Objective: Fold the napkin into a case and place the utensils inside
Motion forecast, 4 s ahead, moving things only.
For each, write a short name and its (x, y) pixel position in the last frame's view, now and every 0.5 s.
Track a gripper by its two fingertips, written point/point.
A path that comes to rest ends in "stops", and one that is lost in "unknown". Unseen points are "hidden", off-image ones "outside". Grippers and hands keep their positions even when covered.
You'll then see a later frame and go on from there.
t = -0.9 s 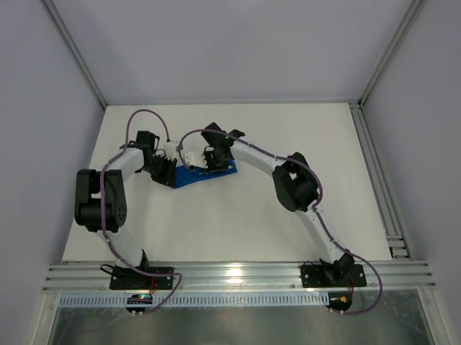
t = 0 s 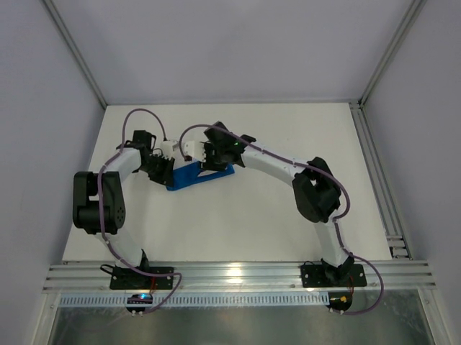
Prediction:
blue cloth napkin: (200, 172) (200, 172) (200, 172) (200, 172) (200, 172) (178, 161) (149, 147) (144, 146) (144, 146)
silver knife: (203, 174) (203, 174) (203, 174) (203, 174) (203, 174) (181, 162) (152, 146) (147, 144) (147, 144)
silver fork: (201, 171) (201, 171) (201, 171) (201, 171) (201, 171) (178, 160) (148, 145) (143, 144) (143, 144)
robot's left gripper: (172, 185)/(174, 185) (162, 176)/(168, 179) (192, 159)/(197, 163) (203, 159)/(209, 164) (208, 162)/(209, 162) (193, 151)/(193, 151) (136, 137)/(136, 137) (130, 137)/(139, 136) (108, 131)/(133, 131)
robot's right gripper: (213, 168)/(213, 157) (238, 162)/(246, 157) (241, 169)/(248, 167) (246, 175)/(254, 173) (248, 175)/(256, 173) (253, 172)/(261, 169) (259, 172)/(267, 169) (262, 169)/(270, 167) (293, 153)/(310, 153)

